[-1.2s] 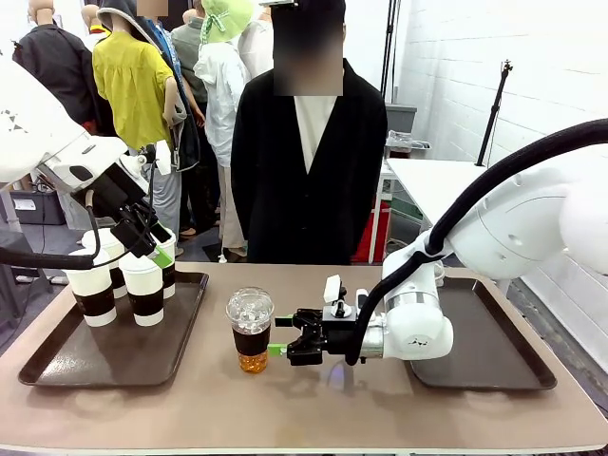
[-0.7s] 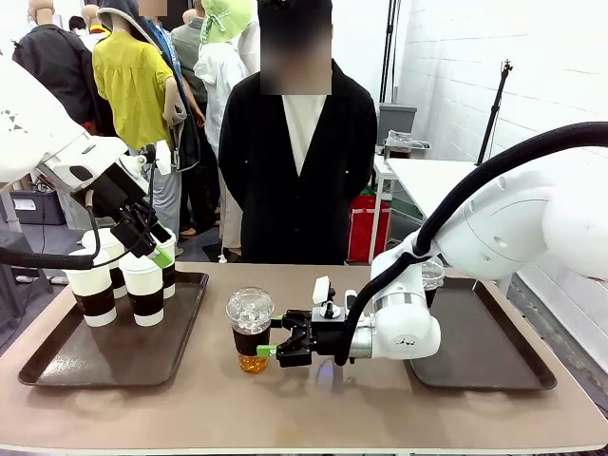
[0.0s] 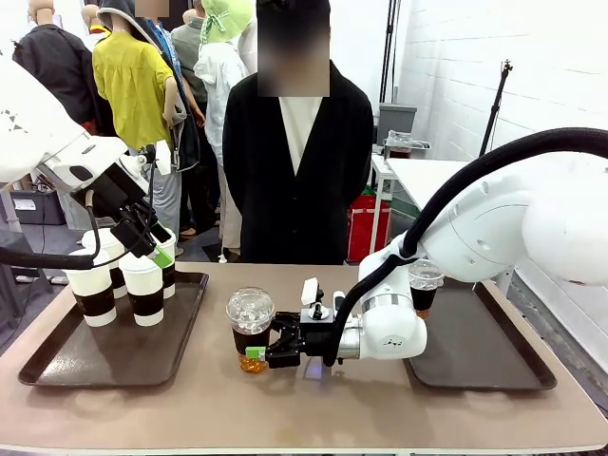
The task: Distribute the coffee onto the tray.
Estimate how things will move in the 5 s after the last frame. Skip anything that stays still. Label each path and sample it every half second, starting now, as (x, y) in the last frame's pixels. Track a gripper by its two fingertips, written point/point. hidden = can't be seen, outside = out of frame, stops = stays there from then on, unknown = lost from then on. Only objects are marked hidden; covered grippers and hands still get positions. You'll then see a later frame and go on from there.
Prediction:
clear plastic iced coffee cup with black sleeve: (251, 329) (250, 329) (249, 328) (255, 315) (270, 283) (294, 273) (322, 269) (345, 266) (361, 264) (397, 262) (421, 270)
right gripper: (247, 352)/(255, 324) (239, 350)/(247, 323) (235, 347)/(242, 325) (241, 331)/(247, 313) (255, 298)/(260, 281) (281, 288)/(284, 271) (308, 285)/(309, 267) (331, 281)/(331, 264) (347, 279)/(346, 262) (385, 278)/(381, 260) (409, 285)/(405, 267)

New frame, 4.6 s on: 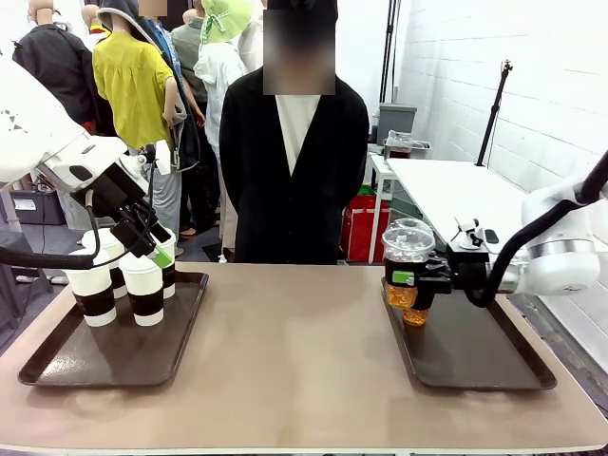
clear plastic iced coffee cup with black sleeve: (406, 262) (425, 272) (442, 282) (445, 294) (449, 306) (453, 316) (453, 322) stops
right gripper: (393, 277)/(389, 260) (413, 287)/(409, 269) (430, 297)/(424, 279) (435, 309)/(428, 291) (439, 321)/(432, 303) (442, 331)/(435, 313) (443, 337)/(436, 318) (446, 340)/(438, 316) (452, 341)/(442, 314) (462, 340)/(452, 312) (468, 338)/(457, 310)

